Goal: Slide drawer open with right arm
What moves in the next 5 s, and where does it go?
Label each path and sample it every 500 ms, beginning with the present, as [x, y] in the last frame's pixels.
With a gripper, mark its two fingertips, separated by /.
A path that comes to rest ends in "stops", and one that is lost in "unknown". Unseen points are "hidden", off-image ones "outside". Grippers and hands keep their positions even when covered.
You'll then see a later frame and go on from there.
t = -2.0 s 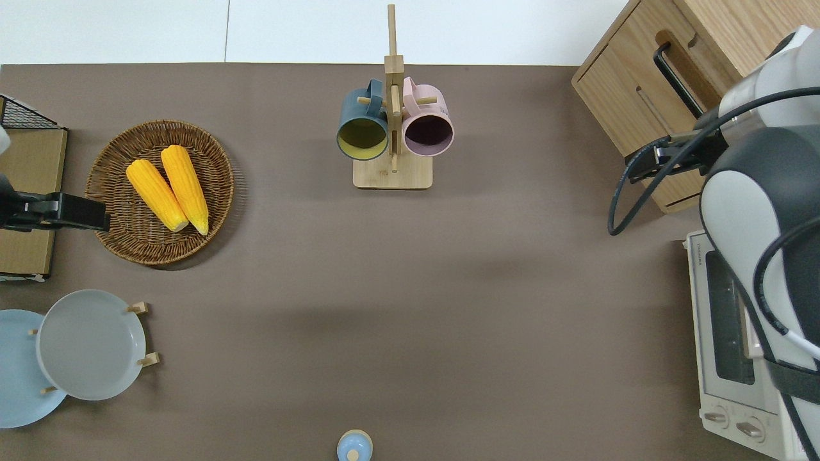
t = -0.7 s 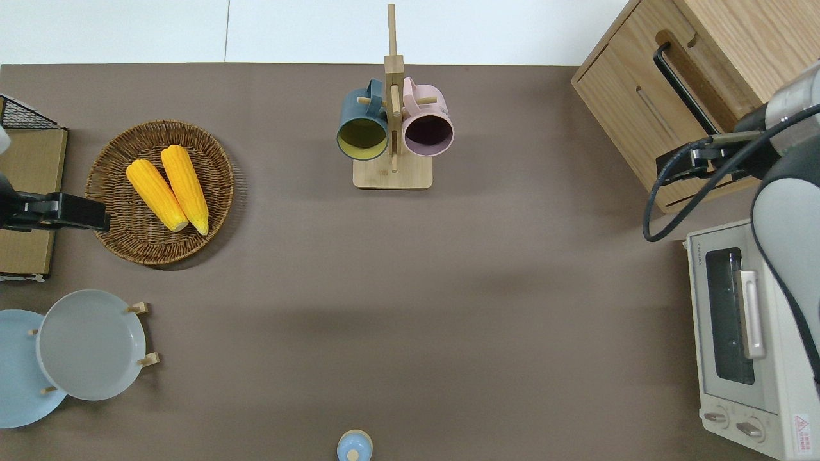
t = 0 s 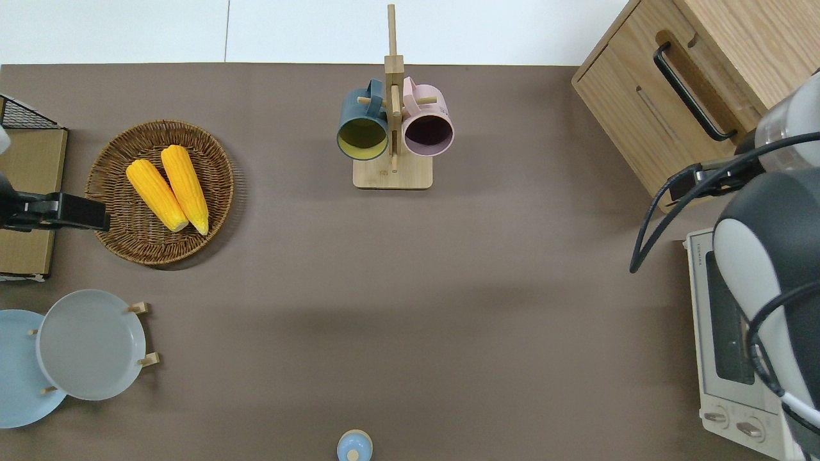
wooden drawer with black handle: [779, 53] [779, 53] [779, 53] [779, 53] [779, 53] [779, 53] [779, 53] [779, 53] [767, 60] [727, 84] [692, 105]
small green carton: hidden hidden hidden hidden hidden hidden hidden hidden hidden [700, 113] [670, 132]
robot's right gripper: [764, 182]/[687, 194] [760, 178]/[678, 196] [746, 161]/[671, 187] [732, 109]/[673, 146] [721, 84]/[674, 123] [713, 82]/[672, 114] [713, 81]/[678, 108] [715, 74]/[690, 95] [693, 88]/[687, 94] [643, 118]/[638, 123] [606, 143]/[600, 148]

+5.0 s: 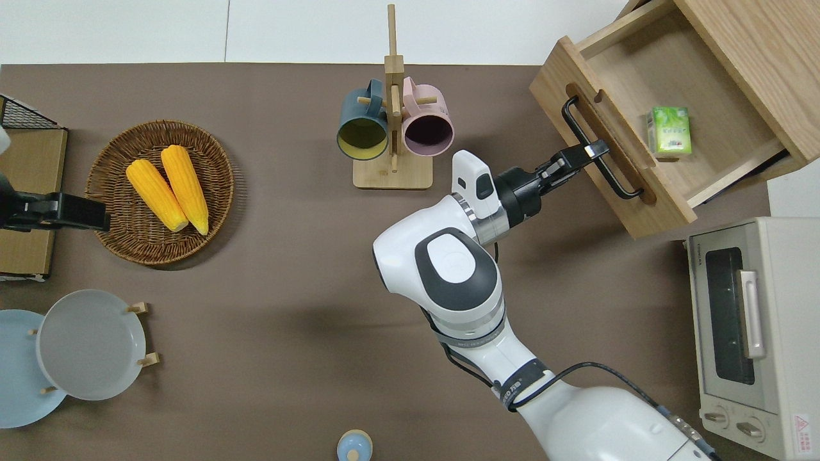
wooden drawer with black handle: [692, 105] [657, 127] [647, 133] [639, 138] stops
small green carton: [670, 132] [636, 152] [627, 159] [620, 164] stops
robot's right gripper: [606, 143]/[600, 148] [569, 166]/[565, 170] [548, 179]/[544, 183] [548, 179]/[544, 183] [551, 177]/[530, 193] [546, 183]/[523, 199] [546, 188]/[509, 203] [548, 190]/[498, 206] [595, 190]/[527, 208] [650, 202]/[570, 214] [703, 192]/[626, 195]

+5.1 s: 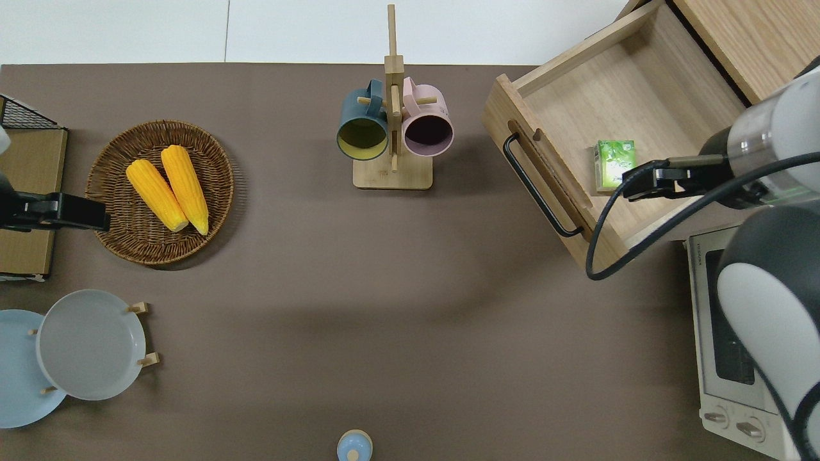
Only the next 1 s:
robot's right gripper: [715, 191]/[641, 191] [739, 204]/[668, 202] [741, 199]/[676, 193]

